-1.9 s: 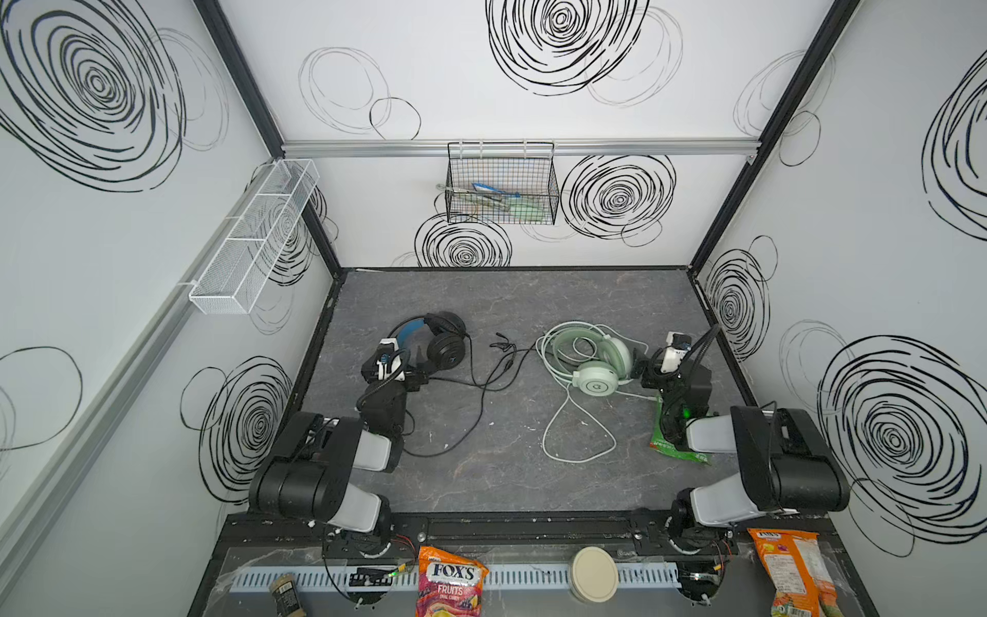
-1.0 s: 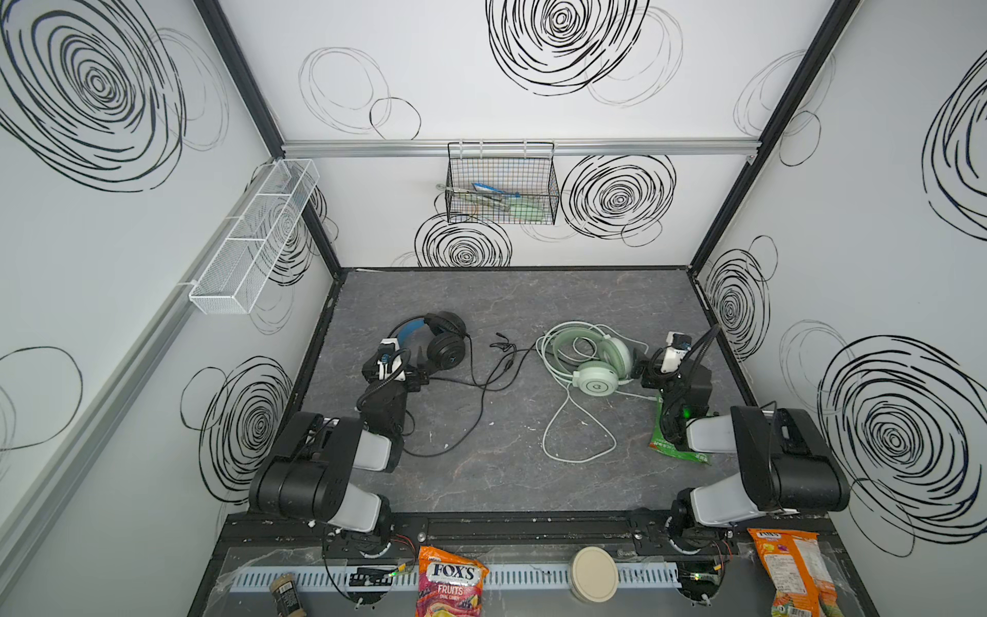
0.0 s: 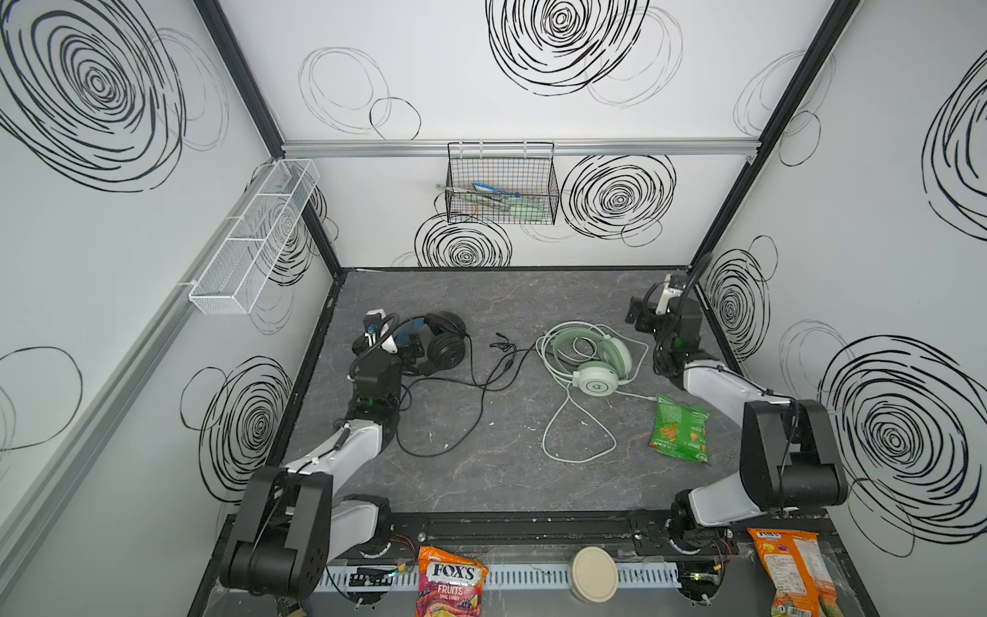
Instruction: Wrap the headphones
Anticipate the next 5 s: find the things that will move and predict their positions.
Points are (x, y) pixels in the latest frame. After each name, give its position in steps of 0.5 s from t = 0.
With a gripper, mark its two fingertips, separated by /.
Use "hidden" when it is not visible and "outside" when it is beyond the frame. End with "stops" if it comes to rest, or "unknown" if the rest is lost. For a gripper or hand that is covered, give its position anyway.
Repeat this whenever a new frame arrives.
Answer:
black and blue wired headphones: (427, 344) (427, 344) (427, 344) (427, 344) (429, 343) (437, 327) (452, 293) (468, 261) (474, 258) (475, 242) (451, 195)
robot's left gripper: (372, 329)/(410, 322) (388, 314)/(421, 303) (361, 356)/(393, 341) (375, 362)/(407, 349) (386, 356)/(400, 351) (392, 349)/(394, 348) (406, 273)/(408, 272) (405, 259)/(407, 259) (407, 258)/(409, 257) (412, 247)/(414, 247) (382, 204)/(383, 203)
robot's right gripper: (635, 300)/(670, 307) (542, 286)/(574, 288) (505, 294)/(537, 292) (497, 294)/(529, 291) (507, 283)/(539, 280) (553, 297)/(585, 287) (544, 344)/(566, 326) (544, 352)/(560, 326) (530, 337)/(548, 312) (521, 327)/(540, 303) (518, 314)/(533, 295)

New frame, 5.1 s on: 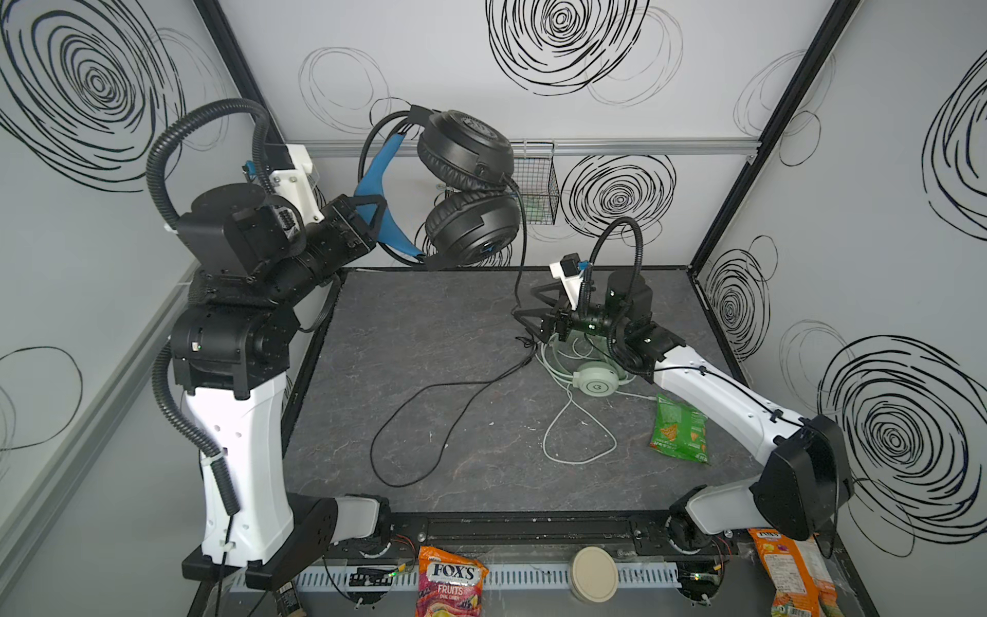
black and blue wired headphones: (447, 188) (444, 190) (443, 185) (436, 188) (419, 196) (429, 236) (481, 308) (521, 345) (532, 366) (556, 357) (570, 306)
robot's left gripper: (382, 202)/(383, 201) (385, 207)/(386, 206) (386, 204)/(387, 203) (381, 209)/(382, 208) (368, 224)/(369, 223) (378, 260)/(379, 259) (410, 298)/(412, 298) (456, 325)/(458, 325) (483, 330)/(485, 330) (504, 295)/(505, 296) (515, 255)/(516, 255)
robot's right gripper: (516, 313)/(532, 292) (503, 326)/(516, 301) (494, 345)/(505, 324) (511, 343)/(517, 334) (532, 351)/(532, 351) (577, 330)/(577, 330) (568, 274)/(568, 274) (551, 262)/(551, 262) (564, 269)/(568, 266) (566, 276)/(581, 265) (545, 298)/(560, 284)

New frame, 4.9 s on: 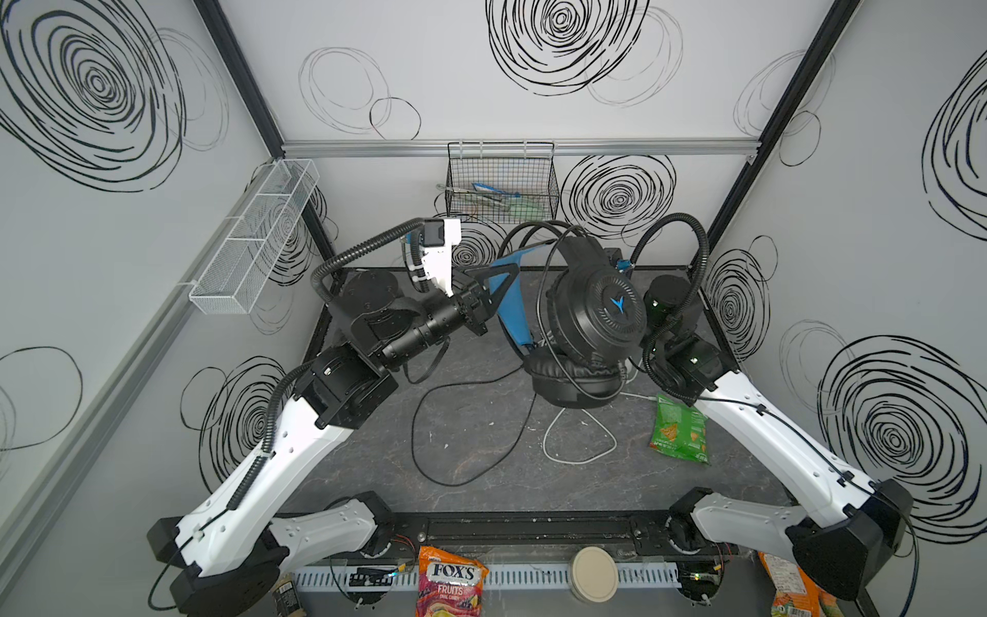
black and blue wired headphones: (571, 316) (567, 264) (552, 211) (549, 207) (537, 194) (522, 181) (510, 225) (510, 281) (518, 334) (523, 357) (534, 333)
robot's left gripper: (514, 266)/(516, 267) (508, 217)/(509, 218) (490, 196)/(492, 196) (487, 193)/(489, 193) (485, 191)/(486, 190) (457, 182)/(458, 181) (433, 222)/(435, 222) (454, 264)/(455, 264) (464, 288)/(466, 289) (470, 304)/(471, 304) (478, 290)/(480, 290)
robot's right gripper: (549, 292)/(564, 277) (532, 307)/(542, 296) (523, 320)/(529, 313) (513, 329)/(527, 309) (512, 321)/(512, 320) (503, 352)/(503, 352) (511, 358)/(511, 357) (546, 301)/(547, 300) (570, 265)/(575, 260) (586, 243)/(593, 238) (595, 251)/(604, 246)

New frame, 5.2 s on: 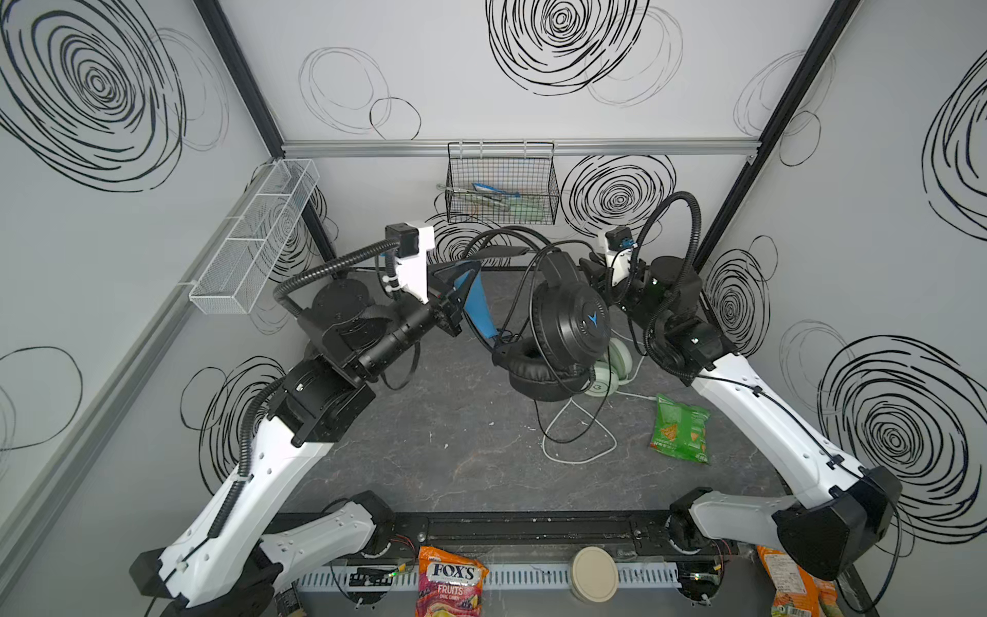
black and blue wired headphones: (540, 316) (547, 244) (546, 184) (518, 171) (500, 229) (505, 276) (516, 316) (529, 320) (544, 301) (560, 282) (563, 263)
robot's left gripper: (478, 261)/(479, 262) (493, 210)/(494, 210) (480, 163)/(481, 163) (451, 171)/(452, 170) (423, 230)/(425, 230) (447, 259)/(449, 259) (463, 290)/(465, 291) (469, 296)/(471, 297) (479, 262)/(481, 263) (495, 223)/(496, 224) (499, 214)/(501, 214)
robot's right gripper: (582, 261)/(591, 256) (547, 286)/(556, 280) (519, 314)/(526, 307) (504, 344)/(505, 344) (496, 364)/(496, 364) (531, 291)/(531, 290) (558, 249)/(563, 244) (601, 229)/(607, 225) (576, 261)/(582, 257) (539, 281)/(540, 280) (522, 293)/(523, 291)

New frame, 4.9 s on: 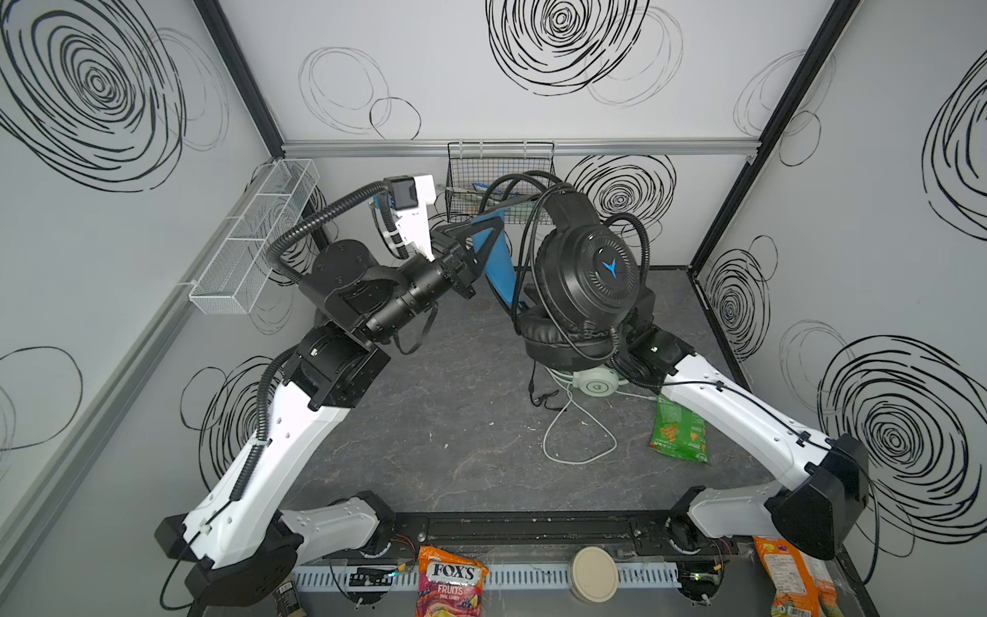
black and blue wired headphones: (563, 273) (563, 224) (523, 167) (515, 209) (510, 251) (513, 295) (519, 324) (523, 343) (535, 343) (543, 333) (548, 322)
robot's left gripper: (499, 220)/(500, 221) (499, 185)/(501, 185) (454, 169)/(456, 168) (429, 190)/(431, 189) (438, 238)/(439, 238) (444, 270)/(445, 270) (457, 290)/(458, 290) (472, 295)/(473, 296) (485, 290)/(486, 291) (487, 280)/(488, 281) (489, 274)/(491, 274)
robot's right gripper: (527, 288)/(527, 287) (513, 306)/(516, 303) (511, 329)/(512, 328) (495, 368)/(495, 368) (510, 349)/(510, 348) (543, 280)/(543, 280) (556, 248)/(561, 242) (583, 246)/(589, 242) (580, 263)/(581, 263) (563, 289)/(564, 288) (552, 302)/(552, 301)

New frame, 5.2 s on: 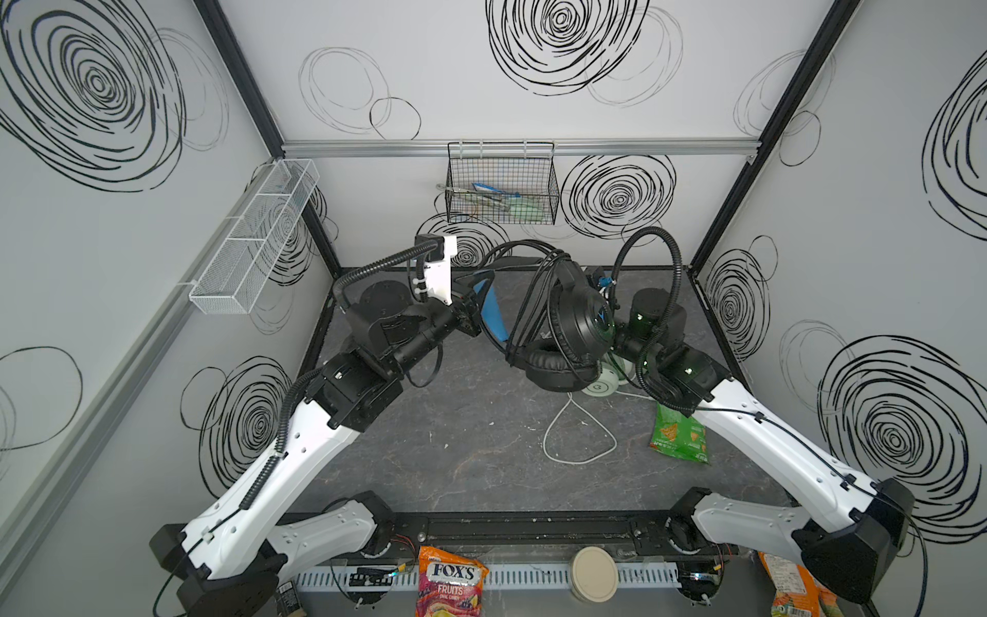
black and blue wired headphones: (549, 318) (544, 293) (538, 282) (538, 259) (530, 244) (523, 231) (521, 230) (521, 230) (520, 229) (511, 213) (506, 196)
robot's left gripper: (490, 272)/(491, 272) (485, 260)/(487, 260) (481, 256)/(483, 255) (482, 244)/(483, 244) (480, 222)/(481, 222) (477, 221)/(478, 220) (478, 220)/(479, 219) (479, 220)/(480, 220) (481, 219)/(482, 219) (474, 213)/(474, 212) (459, 217)/(460, 217)
robot's right gripper: (549, 305)/(550, 304) (546, 313)/(547, 312) (545, 312)/(546, 311) (548, 304)/(551, 301) (536, 308)/(543, 301) (525, 311)/(539, 294) (526, 318)/(543, 294) (521, 310)/(538, 287) (511, 308)/(525, 287) (512, 309)/(512, 308) (511, 350)/(511, 349)

